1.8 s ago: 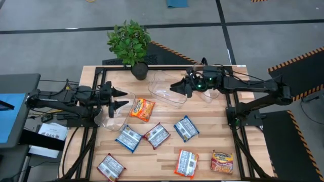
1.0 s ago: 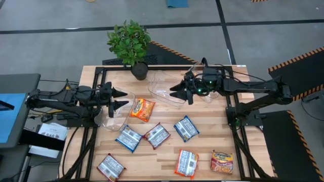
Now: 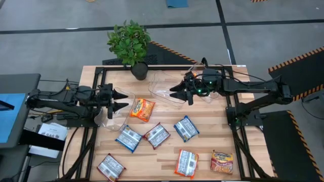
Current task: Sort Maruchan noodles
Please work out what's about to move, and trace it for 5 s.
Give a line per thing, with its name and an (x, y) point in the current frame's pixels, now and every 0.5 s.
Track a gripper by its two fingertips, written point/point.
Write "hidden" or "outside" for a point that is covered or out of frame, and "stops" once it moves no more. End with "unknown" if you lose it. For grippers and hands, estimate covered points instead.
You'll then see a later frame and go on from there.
orange noodle packet: (142, 110) (142, 110) (142, 110) (142, 110) (142, 110) (142, 110) (142, 110) (142, 110) (142, 110) (143, 111) (145, 120)
robot's left gripper: (128, 96)/(129, 103) (128, 96)/(129, 102) (128, 98)/(129, 105) (128, 98)/(129, 105) (128, 97)/(129, 104) (128, 97)/(129, 104) (128, 96)/(129, 103) (142, 104)/(143, 112) (147, 110)/(148, 117) (145, 110)/(146, 117) (147, 113)/(147, 114)
robot's right gripper: (170, 95)/(170, 90) (170, 95)/(170, 90) (170, 95)/(170, 90) (171, 97)/(170, 91) (186, 118)/(186, 112) (194, 125)/(195, 118) (207, 140)/(208, 134) (202, 137)/(204, 131) (201, 135)/(203, 130) stops

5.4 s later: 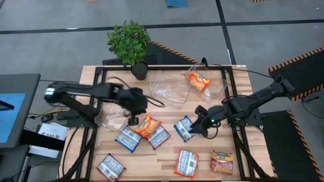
robot's left gripper: (146, 111)/(146, 111) (140, 105)/(140, 105) (136, 102)/(136, 102) (136, 102)/(136, 102) (136, 101)/(136, 101) (136, 100)/(136, 100) (136, 99)/(136, 99) stops
robot's right gripper: (188, 132)/(189, 127) (170, 125)/(173, 122) (157, 122)/(163, 122) (156, 121)/(161, 122) (157, 122)/(157, 122) (159, 118)/(159, 118) (160, 126)/(165, 125) (153, 124)/(159, 124) (152, 126)/(158, 127) (151, 124)/(156, 124) (152, 122)/(152, 122)

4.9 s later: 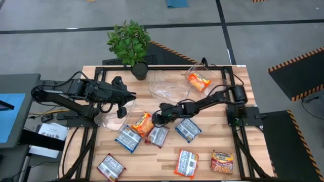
orange noodle packet: (144, 124) (160, 132) (176, 129) (195, 105) (212, 84) (214, 86) (210, 87) (210, 81) (215, 75) (199, 82) (203, 84)
dark red noodle packet: (157, 135) (162, 122) (164, 115) stops
robot's right gripper: (152, 123)/(152, 123) (160, 120)/(160, 120) (177, 130)/(177, 130) (203, 96)/(203, 96) (221, 81)/(221, 81) (221, 83)/(221, 83) (215, 87)/(215, 87) (217, 78)/(217, 78) (215, 71)/(216, 71) (209, 76)/(210, 76) (210, 80)/(212, 81)

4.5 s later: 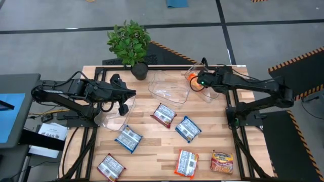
orange noodle packet: (199, 82) (203, 84) (207, 87) (209, 88) stops
robot's right gripper: (209, 76)/(210, 76) (210, 80)/(212, 81) (211, 84)/(219, 86) (203, 83)/(203, 83) (199, 81)/(199, 81) (202, 88)/(202, 88) (200, 84)/(200, 84) (204, 91)/(204, 91) (203, 84)/(203, 84) (202, 81)/(202, 81) (193, 95)/(194, 94)

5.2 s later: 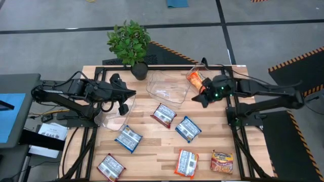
orange noodle packet with white label: (186, 164) (186, 164) (186, 164) (186, 168) (188, 161) (182, 134) (181, 89) (191, 70) (200, 77) stops
robot's left gripper: (136, 93)/(136, 93) (136, 94)/(136, 94) (136, 94)/(136, 94) (136, 94)/(136, 94) (136, 94)/(136, 94) (136, 94)/(136, 94) (136, 94)/(136, 94) (136, 93)/(136, 93) (136, 92)/(136, 92) (136, 92)/(136, 92) (137, 121)/(136, 129)
robot's right gripper: (192, 100)/(192, 99) (188, 129)/(190, 127) (196, 161)/(201, 157) (192, 162)/(198, 156) (196, 155)/(196, 155) (190, 134)/(190, 134) (186, 83)/(186, 83) (210, 74)/(210, 74) (209, 75)/(209, 75) (205, 77)/(213, 75) (203, 82)/(211, 79)

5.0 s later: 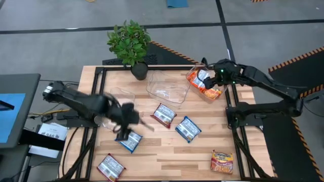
blue noodle packet: (129, 139) (130, 138) (132, 137) (128, 120) (120, 98) (122, 105) (121, 108) stops
blue noodle packet: (188, 129) (188, 129) (188, 129) (188, 129) (188, 129) (188, 129) (188, 129) (188, 129) (185, 131) (164, 125) (137, 112)
robot's left gripper: (136, 124)/(134, 132) (131, 141)/(127, 149) (134, 140)/(133, 144) (133, 128)/(133, 128) (117, 104)/(117, 104) (124, 106)/(124, 108) (124, 93)/(127, 101) (125, 81)/(129, 89) (125, 81)/(129, 89) (113, 66)/(116, 75) (118, 70)/(121, 78)
robot's right gripper: (203, 82)/(211, 80) (200, 84)/(209, 81) (200, 84)/(208, 82) (199, 84)/(208, 81) (199, 84)/(208, 81) (198, 83)/(206, 81) (204, 116)/(210, 111) (193, 123)/(199, 119) (187, 130)/(192, 126) (174, 124)/(174, 124) (129, 102)/(129, 102)

